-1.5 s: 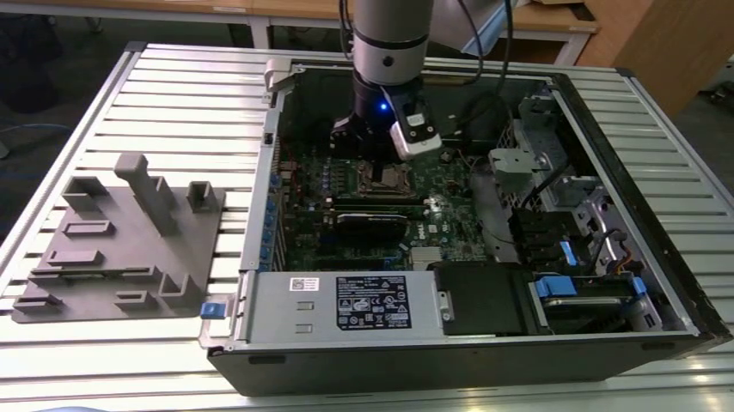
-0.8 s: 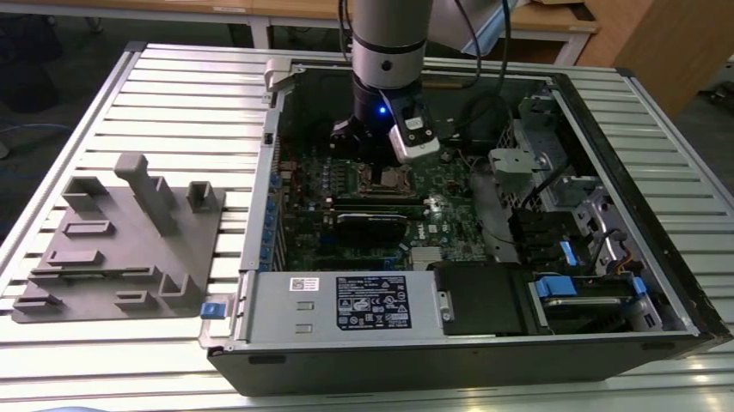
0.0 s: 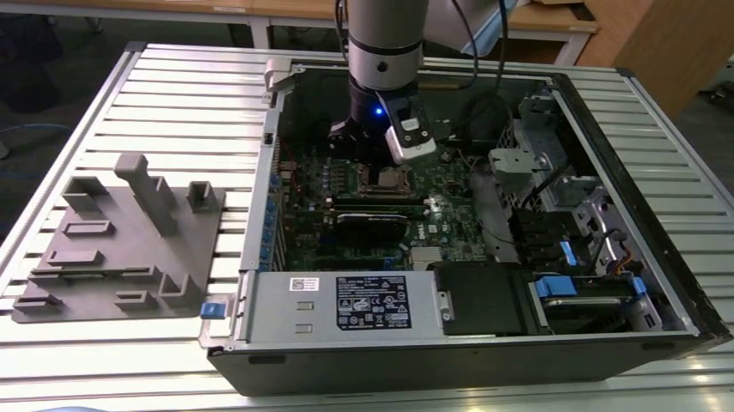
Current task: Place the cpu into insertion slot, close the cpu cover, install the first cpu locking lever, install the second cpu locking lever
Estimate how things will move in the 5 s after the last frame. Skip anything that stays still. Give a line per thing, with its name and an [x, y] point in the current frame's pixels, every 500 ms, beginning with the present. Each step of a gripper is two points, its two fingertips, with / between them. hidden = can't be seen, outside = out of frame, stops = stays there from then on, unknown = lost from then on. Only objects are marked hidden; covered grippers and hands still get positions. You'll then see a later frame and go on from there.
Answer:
gripper: [377, 188]/[377, 188] [376, 190]/[375, 190] [375, 191]/[375, 191] [375, 193]/[374, 193] [372, 197]/[372, 197] [370, 201]/[370, 201] [369, 202]/[369, 202] stops

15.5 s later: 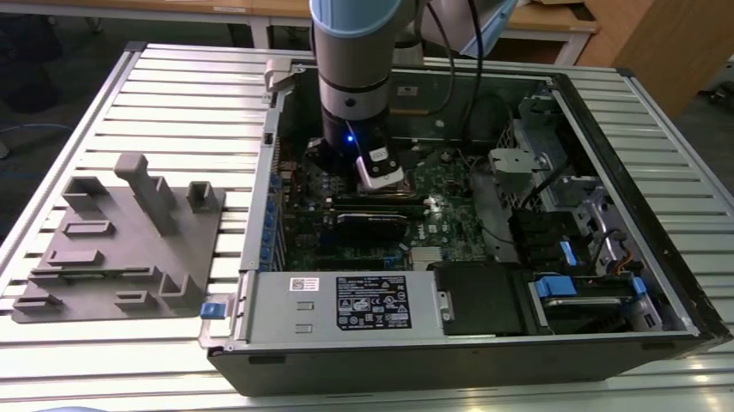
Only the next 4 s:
gripper: [357, 196]/[357, 196] [357, 192]/[357, 192] [358, 189]/[357, 189] [358, 189]/[358, 189] [365, 188]/[364, 188] [375, 188]/[375, 188] [382, 187]/[382, 187] [383, 183]/[382, 183] [382, 178]/[382, 178]

